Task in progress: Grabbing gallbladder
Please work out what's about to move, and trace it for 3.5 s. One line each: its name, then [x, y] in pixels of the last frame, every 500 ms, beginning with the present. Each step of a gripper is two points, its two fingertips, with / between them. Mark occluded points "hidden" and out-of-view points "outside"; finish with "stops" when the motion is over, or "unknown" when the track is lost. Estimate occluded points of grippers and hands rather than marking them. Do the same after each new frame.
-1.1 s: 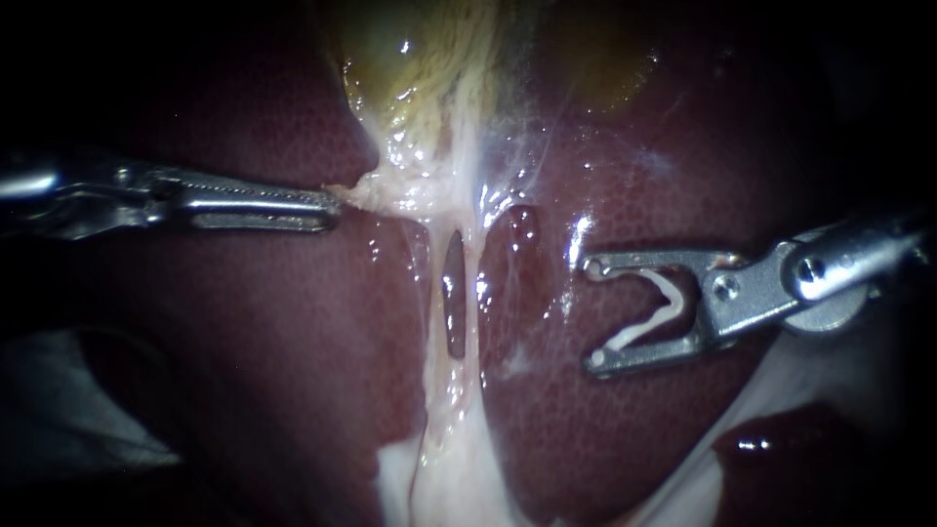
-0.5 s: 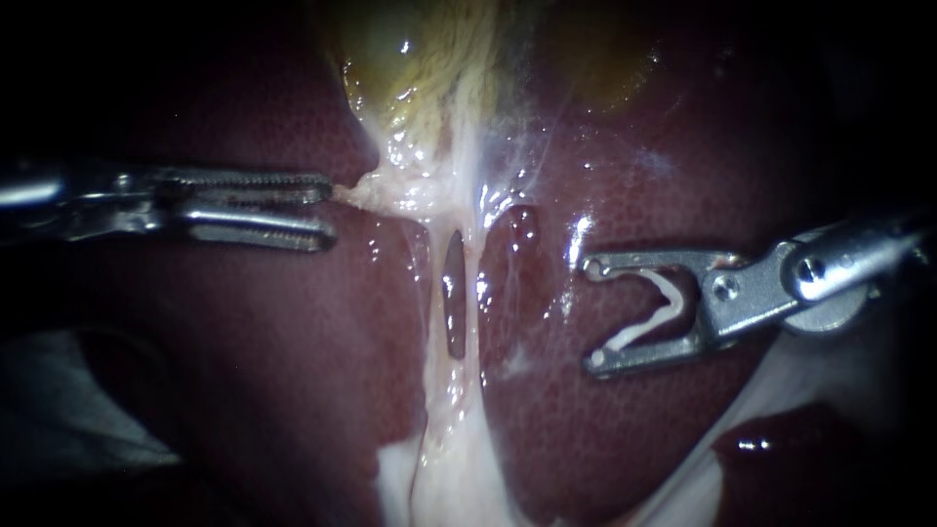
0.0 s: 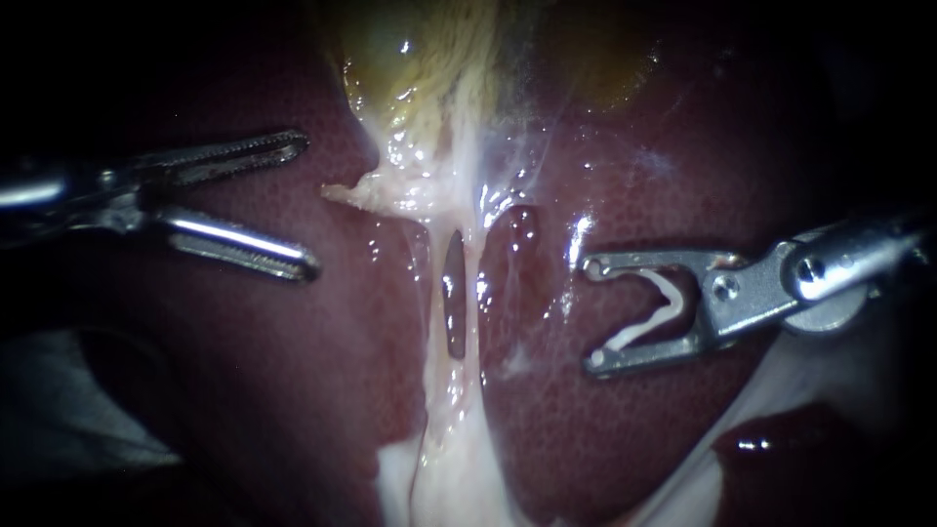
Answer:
left gripper: [306, 141]/[315, 271] [333, 157]/[344, 256] [361, 173]/[372, 242] [388, 189]/[401, 227] [391, 195]/[392, 214] [387, 190]/[388, 209] [353, 184]/[350, 203] [317, 160]/[317, 182]

